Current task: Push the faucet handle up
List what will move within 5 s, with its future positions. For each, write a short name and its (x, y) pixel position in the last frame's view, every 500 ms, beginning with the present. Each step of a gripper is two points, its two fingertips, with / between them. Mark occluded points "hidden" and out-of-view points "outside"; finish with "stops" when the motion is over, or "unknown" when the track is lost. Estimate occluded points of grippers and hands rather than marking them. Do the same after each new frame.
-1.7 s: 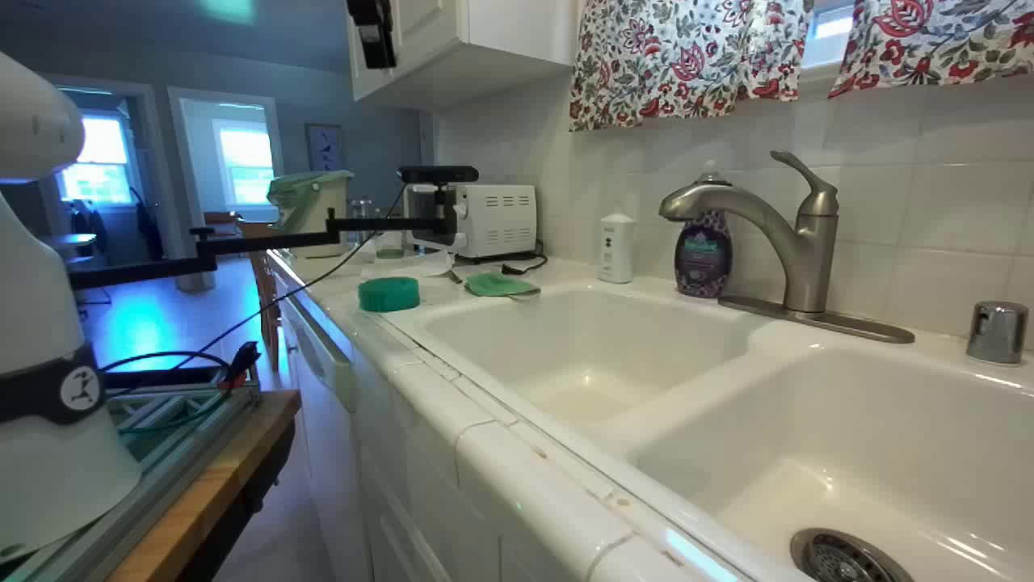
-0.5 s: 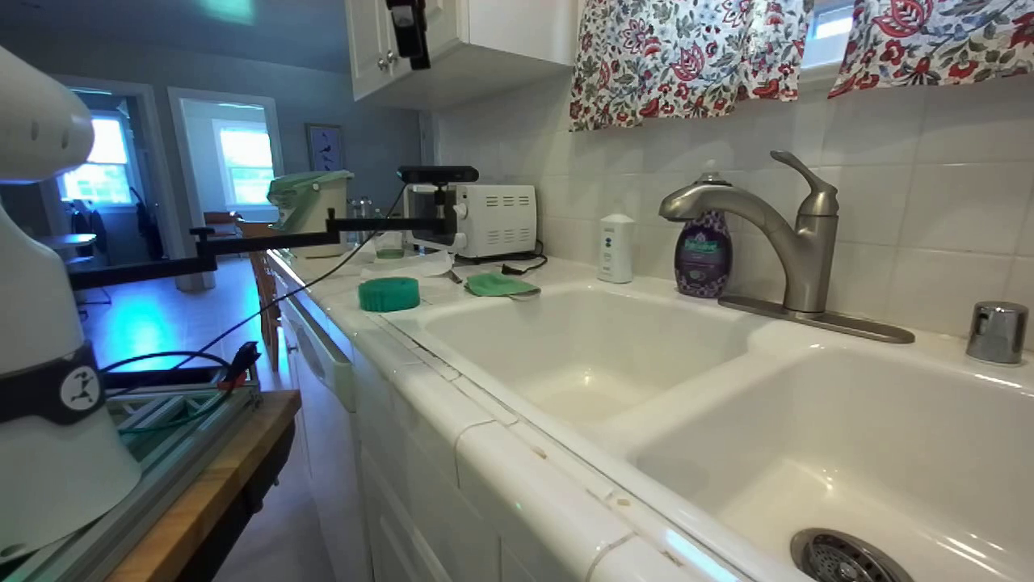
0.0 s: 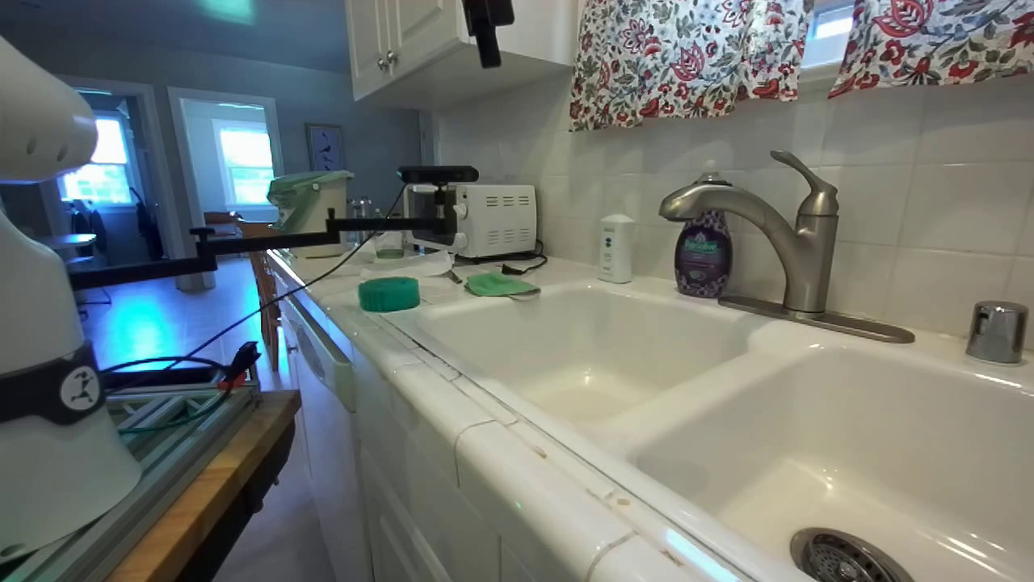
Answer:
gripper: (505, 22)/(494, 64) (607, 6)/(570, 67) (677, 16)/(627, 80) (709, 26)/(657, 90) (712, 24)/(659, 89) (736, 43)/(683, 108) (752, 51)/(703, 115) (778, 65)/(729, 128) (780, 88)/(732, 145) (787, 103)/(739, 158) (799, 111)/(753, 164)

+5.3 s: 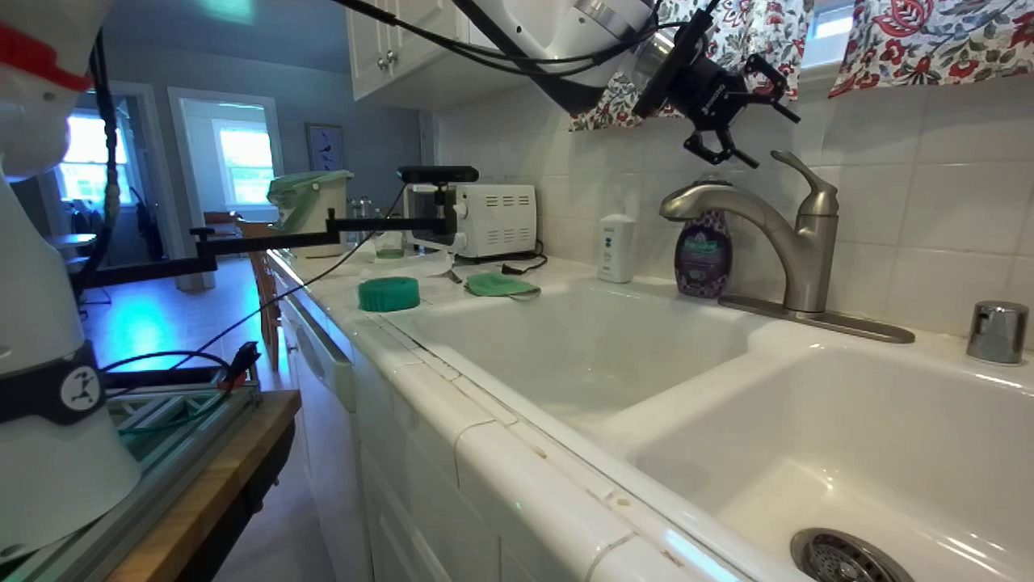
gripper: (797, 120)/(759, 163) (797, 129)/(766, 164) (789, 147)/(779, 158) (789, 147)/(779, 158) (790, 145)/(780, 157) (797, 140)/(787, 151) (803, 136)/(793, 147) (809, 134)/(798, 145) (818, 126)/(804, 140) outside/(819, 64) (801, 5)/(747, 73)

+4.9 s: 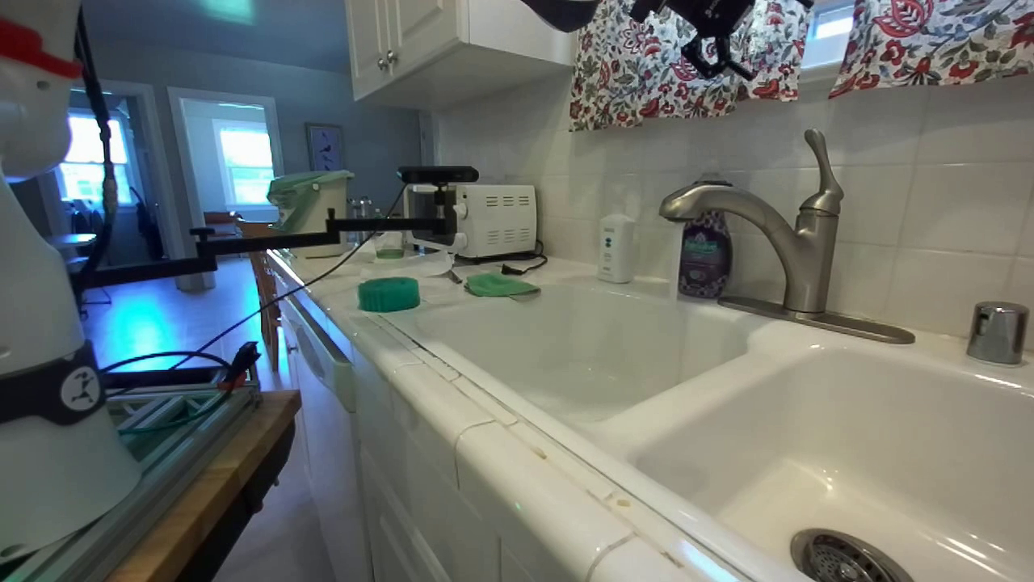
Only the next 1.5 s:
gripper: (811, 5)/(757, 73) outside/(684, 52) (695, 33)/(641, 73) (680, 46)/(628, 80)

